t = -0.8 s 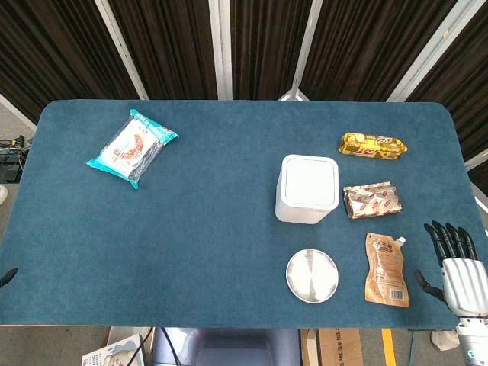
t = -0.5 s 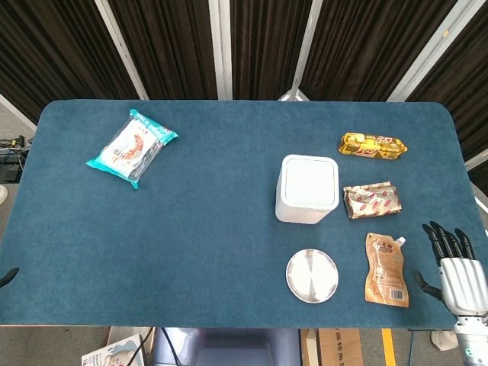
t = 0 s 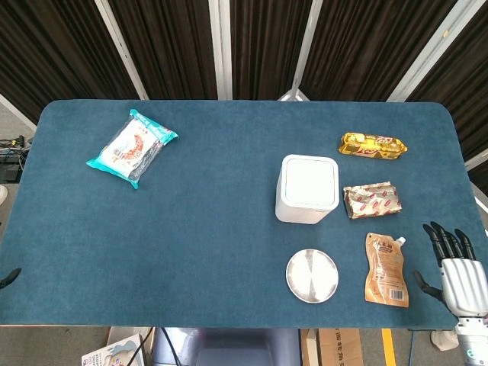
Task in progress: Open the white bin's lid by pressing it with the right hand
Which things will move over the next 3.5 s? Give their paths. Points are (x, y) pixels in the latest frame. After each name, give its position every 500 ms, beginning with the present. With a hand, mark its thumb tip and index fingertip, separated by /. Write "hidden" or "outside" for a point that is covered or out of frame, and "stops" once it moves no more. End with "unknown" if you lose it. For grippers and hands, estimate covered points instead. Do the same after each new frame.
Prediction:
right robot hand: (414, 271)/(424, 225) (395, 255)/(396, 207) (365, 239)/(357, 191) (340, 235)/(326, 188) (329, 236)/(313, 191) (325, 237)/(309, 193) (336, 228)/(327, 179) (374, 248)/(375, 199)

